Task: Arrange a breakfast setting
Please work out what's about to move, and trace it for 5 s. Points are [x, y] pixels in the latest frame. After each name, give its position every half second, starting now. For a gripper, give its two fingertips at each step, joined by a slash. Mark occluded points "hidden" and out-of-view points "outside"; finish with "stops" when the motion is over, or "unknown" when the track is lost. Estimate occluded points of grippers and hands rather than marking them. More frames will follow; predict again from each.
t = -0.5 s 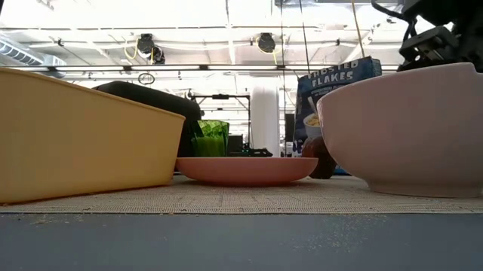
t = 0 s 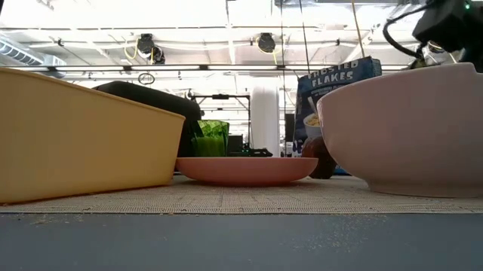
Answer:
robot's right gripper: [437, 158]/[438, 159] [445, 177]/[446, 177] [443, 186]/[445, 187] [443, 186]/[447, 189] [436, 181]/[448, 190] [420, 163]/[430, 173] [410, 142]/[418, 153] [387, 110]/[392, 122] [380, 9]/[376, 23] outside outside

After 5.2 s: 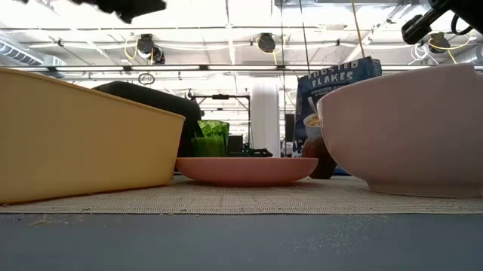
robot's left gripper: outside [135, 12]/[131, 5] [116, 14]/[111, 6] [119, 18]/[112, 10] [121, 28]/[114, 20] stops
robot's right gripper: outside outside outside outside outside outside [400, 3]/[400, 3] [393, 34]/[393, 34] [374, 60]/[374, 60] [375, 89]/[375, 89] [375, 89]/[375, 89]

